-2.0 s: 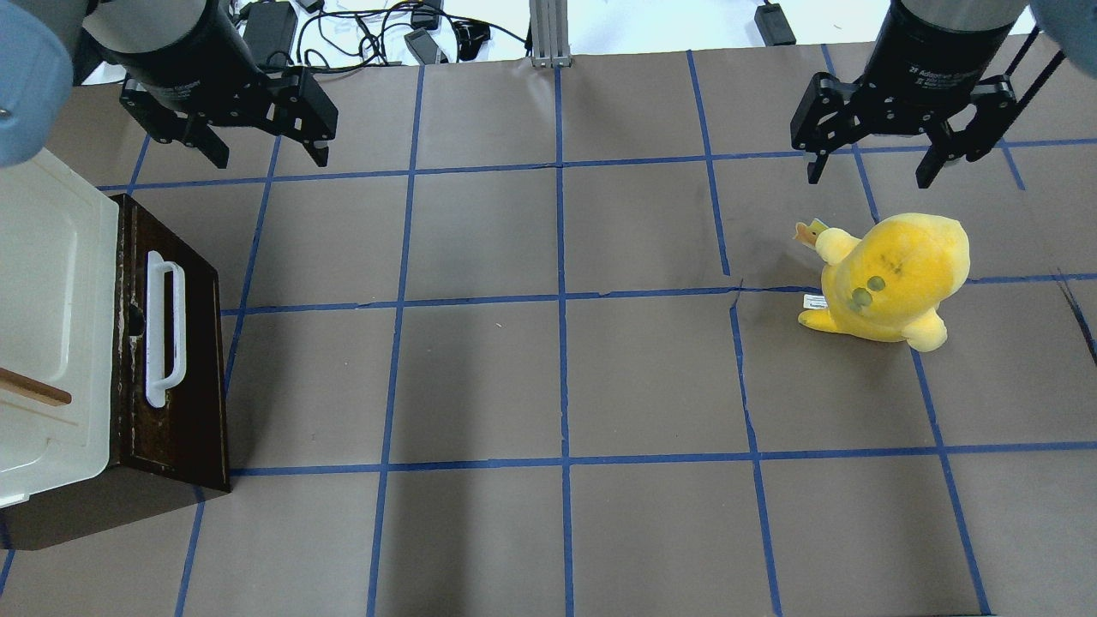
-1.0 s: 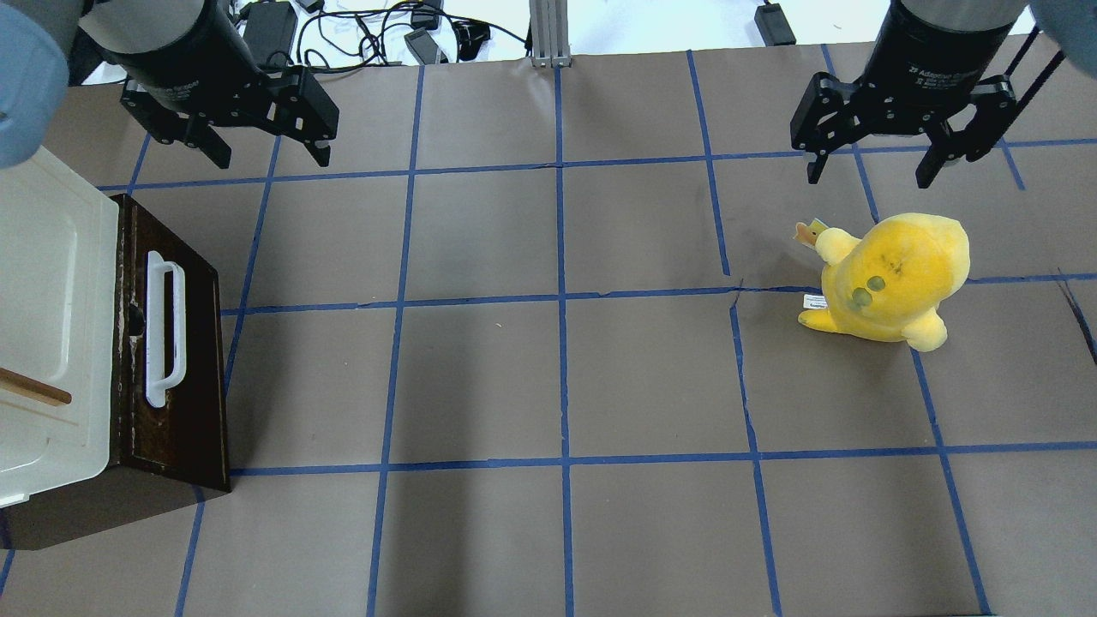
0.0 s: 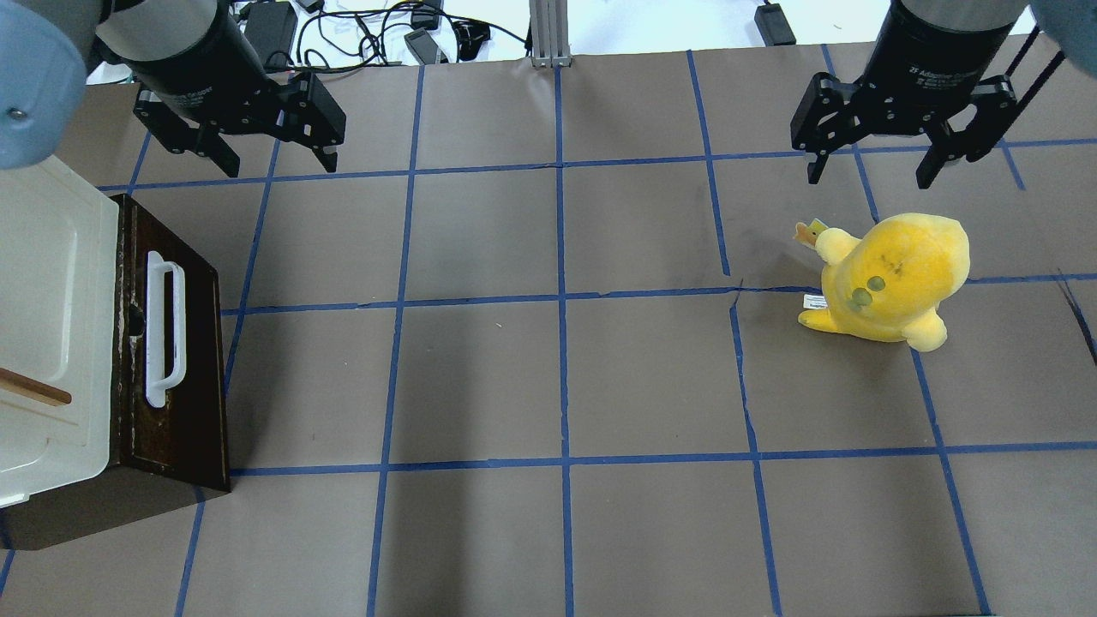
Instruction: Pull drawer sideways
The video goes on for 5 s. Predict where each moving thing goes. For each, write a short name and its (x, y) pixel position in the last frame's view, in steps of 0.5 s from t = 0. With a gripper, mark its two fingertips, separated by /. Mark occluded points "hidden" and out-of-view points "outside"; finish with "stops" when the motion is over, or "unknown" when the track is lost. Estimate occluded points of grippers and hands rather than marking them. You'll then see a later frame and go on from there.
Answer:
robot's left gripper: (243, 172)/(332, 165) (299, 241)/(380, 227) (263, 297)/(340, 297) (211, 292)/(281, 316) (187, 262)/(241, 305) (161, 268)/(213, 313) (151, 274)/(198, 317) (161, 293)/(178, 308) (167, 292)/(181, 305) (176, 289)/(190, 302) (181, 286)/(195, 300)

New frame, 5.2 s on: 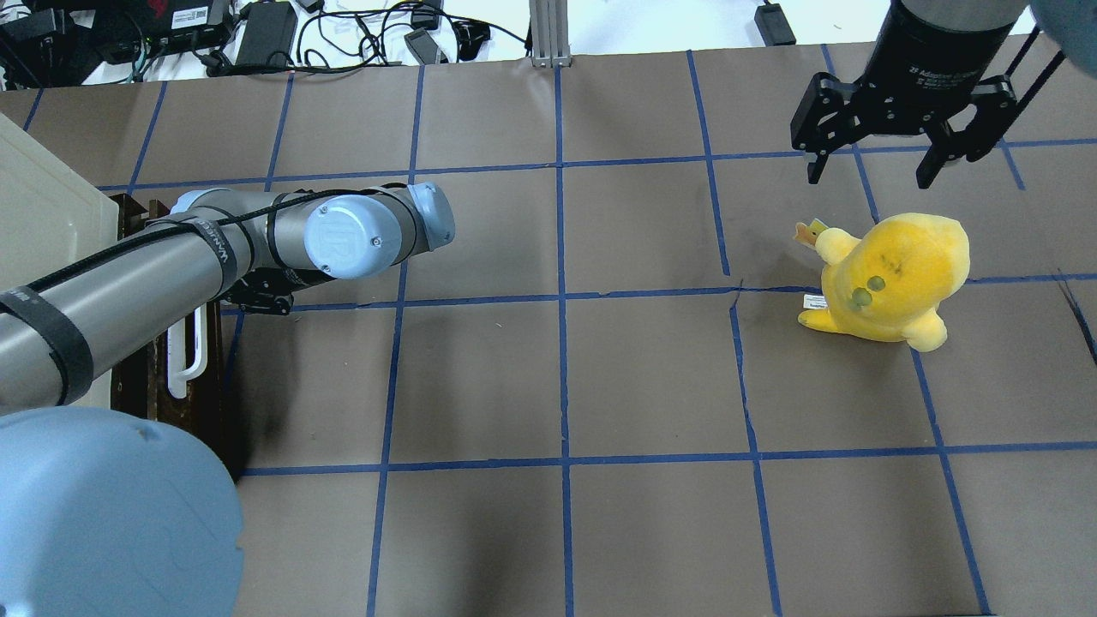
wooden drawer with white handle: (127, 338) (133, 336) (141, 336) (148, 334) (153, 334) (159, 334) (165, 334) (169, 332) (174, 332) (179, 331) (184, 331)
robot's left gripper: (184, 286)/(198, 299) (193, 283)/(206, 296) (201, 281)/(214, 294) (210, 279)/(222, 292) (216, 277)/(228, 291) (222, 276)/(234, 290) (227, 276)/(239, 290) (231, 273)/(243, 287) (235, 271)/(246, 285) (244, 269)/(255, 283) (250, 267)/(261, 281)

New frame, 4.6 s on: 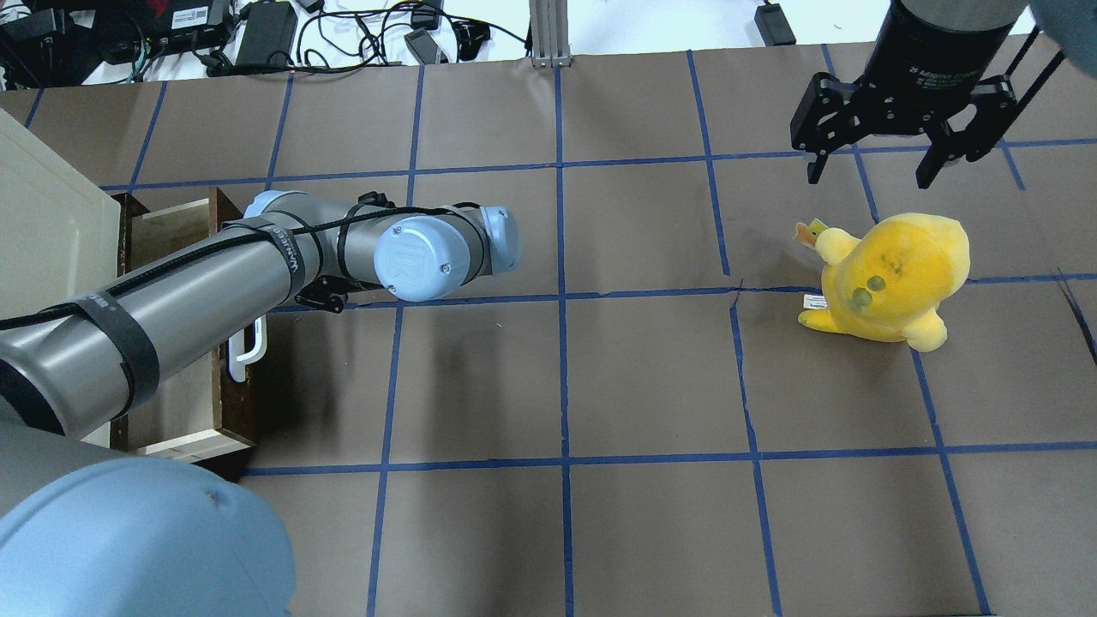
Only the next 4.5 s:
robot's left gripper: (246, 268)/(257, 283) (251, 267)/(261, 281) (256, 267)/(267, 281) (256, 262)/(268, 278) (240, 218)/(286, 263) (221, 175)/(300, 214) (226, 166)/(319, 179) (225, 166)/(314, 177) (236, 170)/(325, 170) (248, 172)/(335, 168)

